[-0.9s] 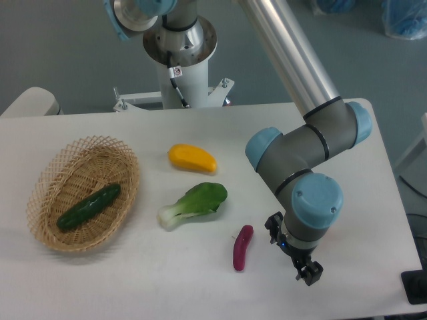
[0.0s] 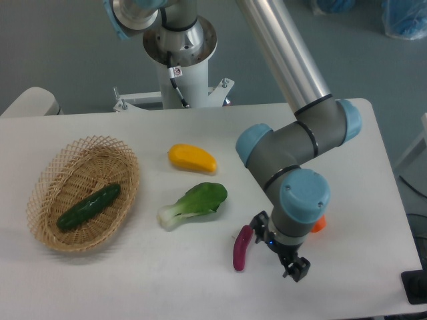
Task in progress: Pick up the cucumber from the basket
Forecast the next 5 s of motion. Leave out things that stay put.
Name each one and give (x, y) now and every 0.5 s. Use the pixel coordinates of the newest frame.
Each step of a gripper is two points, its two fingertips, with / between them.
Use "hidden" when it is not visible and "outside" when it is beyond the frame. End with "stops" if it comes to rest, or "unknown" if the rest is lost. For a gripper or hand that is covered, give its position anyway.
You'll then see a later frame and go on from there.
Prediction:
dark green cucumber: (89, 207) (89, 207) (89, 207) (89, 207) (89, 207) (89, 207) (89, 207) (87, 207) (90, 206) (122, 214) (168, 230)
gripper: (288, 273)/(263, 241) (258, 270)/(230, 242) (203, 258)/(177, 230) (147, 230)/(124, 200) (113, 204)/(89, 179) (95, 208)/(70, 186) (94, 216)/(70, 194) (94, 214)/(85, 206) (91, 208)/(91, 208) (114, 214)/(114, 214) (193, 234)/(192, 233)

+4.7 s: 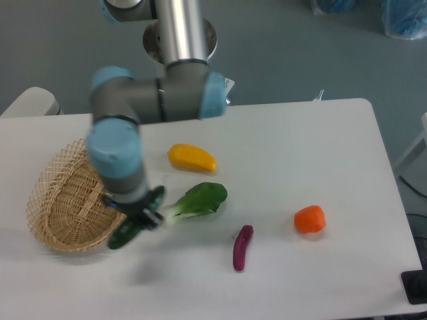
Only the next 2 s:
dark green cucumber: (136, 218) (193, 239) (250, 261) (264, 265) (265, 265)
gripper: (138, 219)/(137, 218) (228, 240)/(227, 240) (264, 263)/(264, 262) stops

